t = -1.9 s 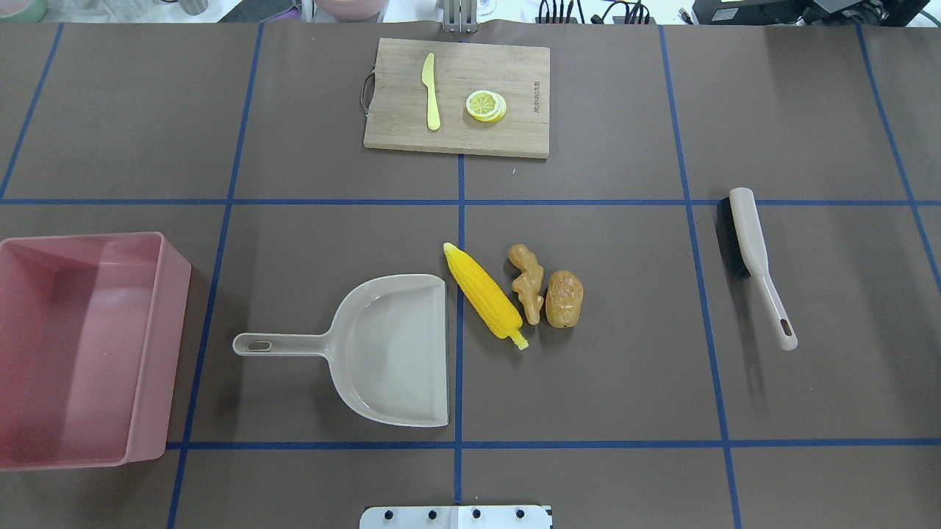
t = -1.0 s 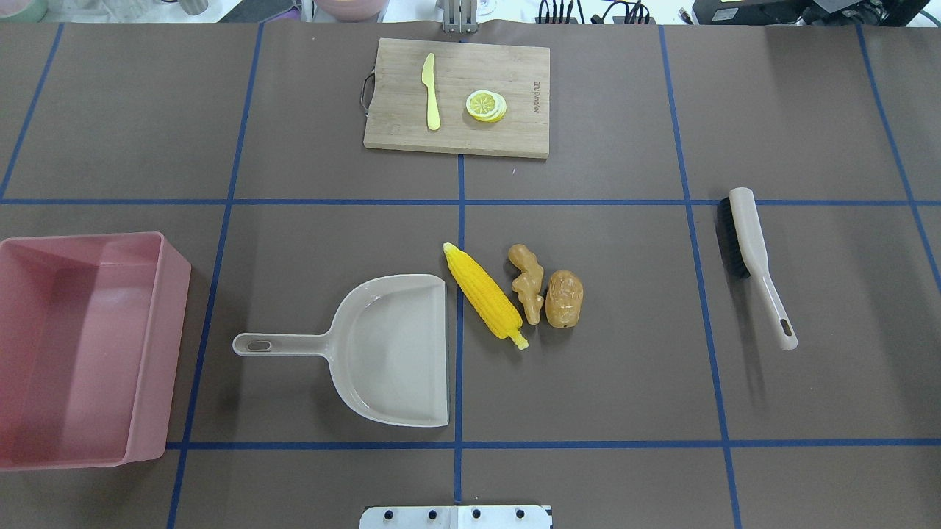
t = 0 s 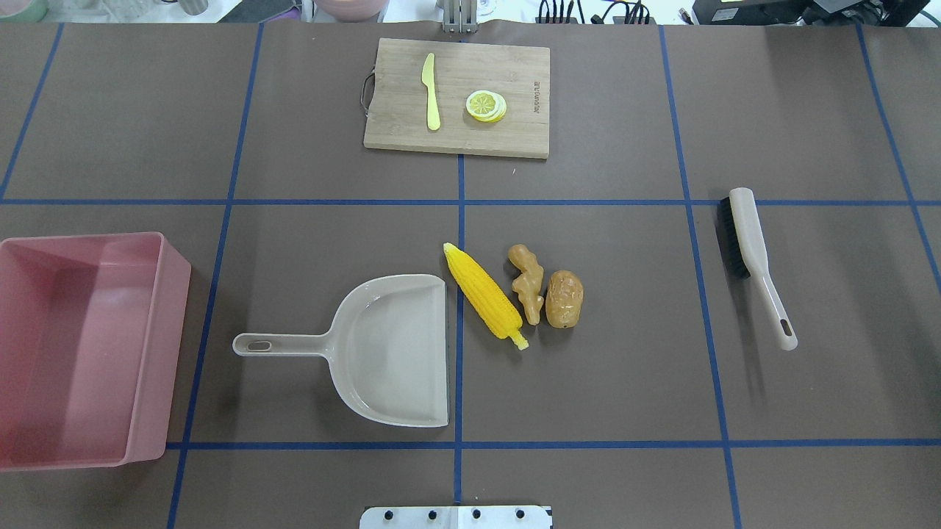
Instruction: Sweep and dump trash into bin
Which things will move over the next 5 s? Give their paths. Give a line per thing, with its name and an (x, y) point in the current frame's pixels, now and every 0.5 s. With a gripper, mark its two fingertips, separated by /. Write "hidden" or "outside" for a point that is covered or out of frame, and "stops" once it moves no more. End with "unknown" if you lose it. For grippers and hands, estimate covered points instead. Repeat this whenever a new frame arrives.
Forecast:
beige hand brush with black bristles: (754, 259) (754, 259) (754, 259) (754, 259) (754, 259) (754, 259) (754, 259) (774, 214) (779, 190) (778, 175) (770, 183)
robot's left gripper: outside outside outside outside (57, 204)/(91, 251) (182, 217)/(198, 274) (273, 271)/(278, 331) (281, 284)/(284, 343) (272, 300)/(274, 358) (276, 314)/(278, 371) (283, 326)/(282, 357)
robot's right gripper: outside (832, 212)/(891, 213) (759, 252)/(819, 256) (755, 293)/(814, 295) (748, 317)/(807, 318) (752, 328)/(783, 328) (759, 326)/(775, 326) (776, 286)/(793, 286) (785, 266)/(801, 264) (785, 249)/(801, 247) (784, 263)/(798, 260)

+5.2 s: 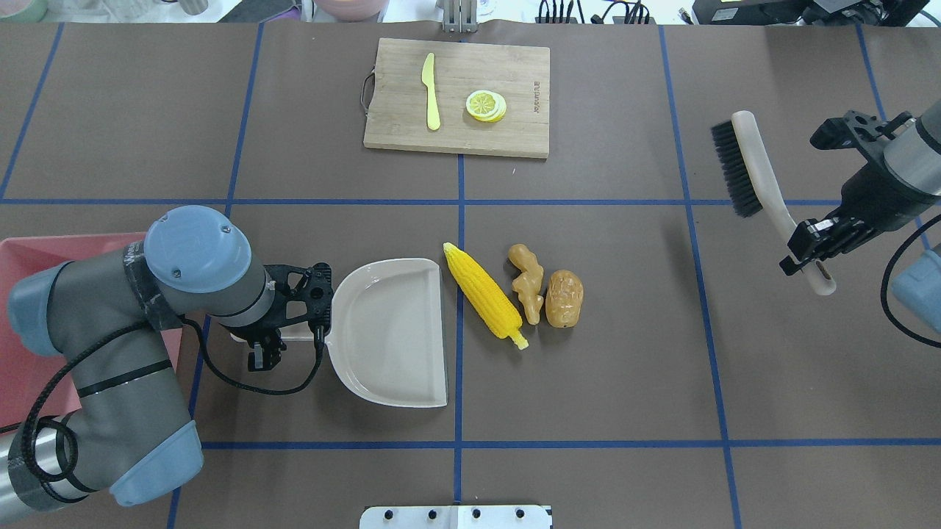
beige dustpan: (373, 332) (368, 329) (365, 301) (395, 282) (401, 279) (401, 278) (401, 278) (402, 277) (403, 275) (404, 273) (412, 271)
beige hand brush with black bristles: (765, 191) (751, 198) (719, 257) (648, 306) (613, 324) (590, 338) (547, 335) (504, 328) (494, 309) (484, 290) (499, 268)
yellow corn cob: (485, 295) (485, 295) (485, 295) (487, 295) (487, 294) (483, 294) (451, 298) (421, 301) (421, 298) (422, 295) (435, 289)
ginger root: (526, 282) (526, 282) (526, 282) (526, 282) (521, 282) (511, 282) (473, 276) (435, 268) (430, 260) (425, 252) (435, 247)
brown potato: (563, 298) (563, 298) (563, 298) (563, 298) (554, 298) (541, 299) (508, 300) (477, 298) (468, 286) (459, 274) (501, 280)
robot's left gripper: (283, 330)/(281, 351) (273, 320)/(271, 341) (273, 294)/(270, 314) (304, 272)/(301, 291) (316, 267)/(314, 286) (314, 268)/(312, 287) (314, 268)/(311, 287) (314, 268)/(312, 286) (313, 268)/(311, 286) (315, 263)/(313, 282) (330, 257)/(328, 276)
robot's right gripper: (783, 272)/(796, 270) (754, 286)/(768, 287) (728, 336)/(741, 337) (650, 380)/(661, 382) (605, 403)/(617, 405) (592, 415)/(603, 416) (554, 416)/(566, 417) (496, 408)/(509, 408) (462, 399)/(475, 399) (474, 371)/(488, 373) (504, 333)/(519, 336)

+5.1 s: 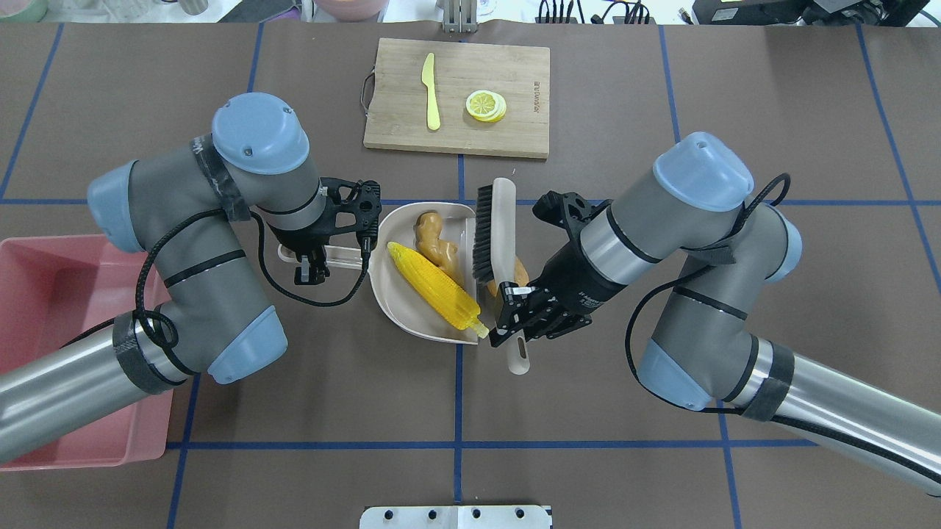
beige hand brush with black bristles: (501, 264) (562, 249) (566, 269) (573, 306) (560, 337) (524, 349) (500, 343) (481, 331) (492, 310) (530, 286) (562, 267)
brown potato: (507, 281) (503, 279) (503, 279) (503, 279) (503, 279) (492, 278) (476, 264) (482, 242) (490, 230) (494, 226) (496, 225)
robot's right gripper: (510, 329)/(525, 332) (559, 330)/(573, 332) (562, 361)/(577, 363) (577, 393)/(591, 396) (551, 414)/(566, 418) (506, 426)/(521, 430) (476, 418)/(492, 422) (458, 408)/(473, 412) (461, 388)/(476, 392) (510, 352)/(525, 358) (555, 342)/(569, 346)

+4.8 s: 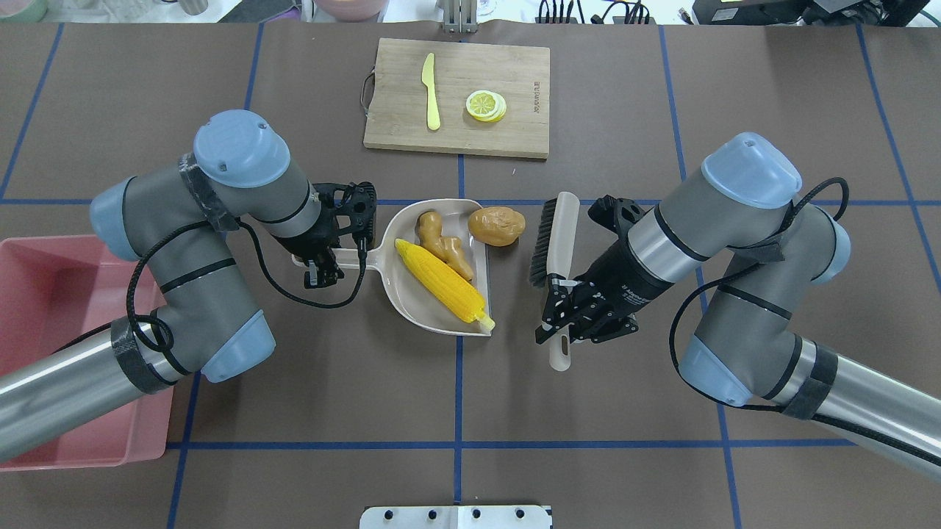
beige hand brush with black bristles: (557, 270) (569, 262) (566, 242) (546, 251) (519, 268) (489, 266) (456, 251) (459, 248) (479, 251) (493, 252) (504, 259)
brown potato: (496, 225) (496, 225) (496, 225) (490, 228) (474, 230) (446, 224) (417, 220) (427, 212) (453, 201) hidden hidden
robot's left gripper: (341, 261)/(339, 279) (340, 261)/(339, 279) (339, 260)/(338, 278) (339, 259)/(338, 278) (338, 258)/(337, 276) (338, 257)/(337, 275) (341, 255)/(340, 274) (341, 248)/(340, 267) (330, 241)/(329, 261) (324, 251)/(324, 270) (334, 252)/(334, 271)
robot's right gripper: (538, 341)/(553, 347) (571, 340)/(584, 341) (577, 315)/(588, 314) (558, 320)/(569, 319) (531, 344)/(543, 343) (498, 341)/(511, 340) (457, 326)/(472, 326) (443, 326)/(460, 327) (476, 333)/(494, 334) (489, 332)/(507, 333) (501, 340)/(519, 340)

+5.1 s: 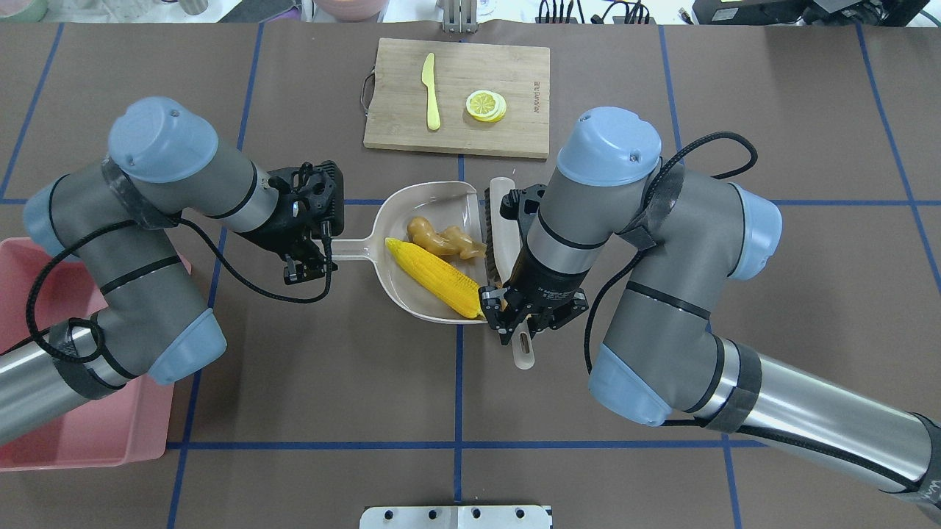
beige dustpan: (415, 253) (393, 249) (400, 257) (410, 273) (421, 290) (428, 301) (428, 301) stops
beige hand brush with black bristles: (506, 262) (510, 272) (556, 284) (576, 301) (588, 319) (594, 337) (584, 350) (556, 349) (528, 346) (502, 339) (479, 331)
yellow corn cob: (438, 279) (419, 275) (426, 284) (436, 300) (446, 318) (453, 329) stops
ginger root: (445, 241) (425, 237) (431, 245) (438, 259) (444, 274) (448, 284) (449, 283) (450, 281) (450, 277) (444, 268) (442, 261)
brown potato: hidden (510, 289) (515, 296) (516, 297) (516, 297) (516, 297) (515, 296) (512, 295) (503, 292) (482, 285) (467, 279)
robot's left gripper: (334, 252)/(334, 271) (314, 253)/(314, 273) (312, 253)/(312, 273) (344, 292)/(344, 312) (348, 304)/(349, 324) (348, 305)/(349, 324) (349, 305)/(349, 324) (351, 305)/(352, 324) stops
robot's right gripper: (502, 342)/(520, 341) (507, 354)/(525, 353) (552, 364)/(569, 363) (594, 390)/(612, 390) (589, 407)/(607, 409) (583, 413)/(602, 416) (575, 432)/(593, 435) (545, 431)/(562, 434) (515, 422)/(533, 426) (485, 412)/(503, 416) (451, 402)/(469, 406)

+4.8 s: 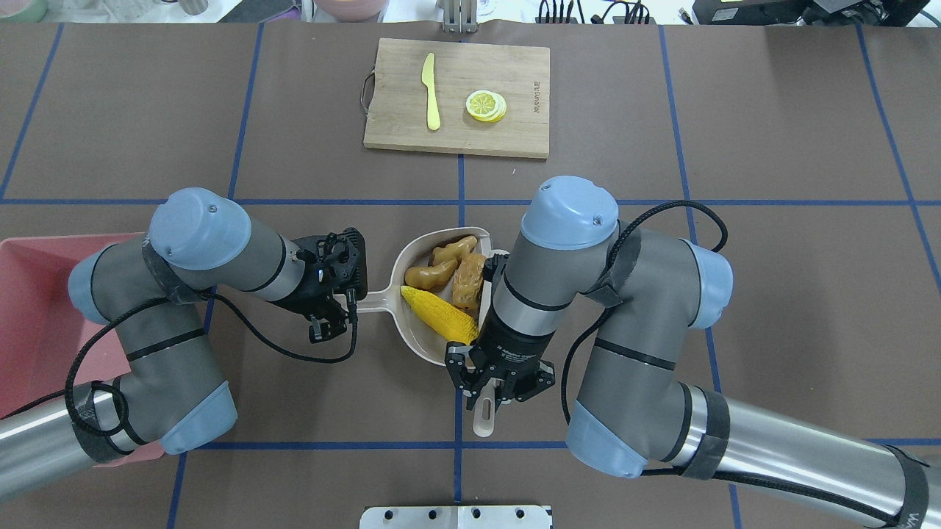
beige dustpan: (432, 298) (438, 294) (443, 282) (446, 278) (457, 272) (476, 258) (478, 232) (396, 185) (292, 186) (185, 194) (121, 207)
beige hand brush with black bristles: (487, 335) (467, 324) (486, 305) (530, 292) (588, 269) (668, 231) (753, 215) (822, 216) (828, 224) (824, 232) (820, 238)
yellow corn cob: (453, 325) (457, 318) (462, 304) (466, 305) (481, 302) (504, 287) (513, 261) (432, 216) (332, 217) (229, 224) (168, 235)
ginger root: (441, 263) (444, 258) (449, 245) (452, 243) (461, 238) (474, 223) (475, 196) (390, 149) (286, 152) (180, 163) (118, 176)
brown potato: (469, 281) (464, 275) (468, 260) (476, 259) (488, 254) (505, 237) (507, 205) (423, 156) (318, 154) (210, 159) (147, 170)
robot's left gripper: (354, 303)/(355, 322) (361, 295)/(362, 315) (367, 285)/(369, 305) (371, 283)/(373, 304) (378, 281)/(381, 301) (395, 276)/(399, 296) (397, 261)/(404, 281) (323, 225)/(331, 246) (209, 210)/(219, 232) (87, 250)/(98, 273) outside
robot's right gripper: (461, 405)/(480, 409) (443, 399)/(461, 403) (458, 383)/(476, 388) (491, 369)/(510, 375) (565, 350)/(584, 354) (670, 308)/(689, 307) (784, 292)/(801, 289) (838, 289)/(856, 289) (839, 294)/(856, 295) (833, 301)/(849, 302) (827, 307)/(843, 308)

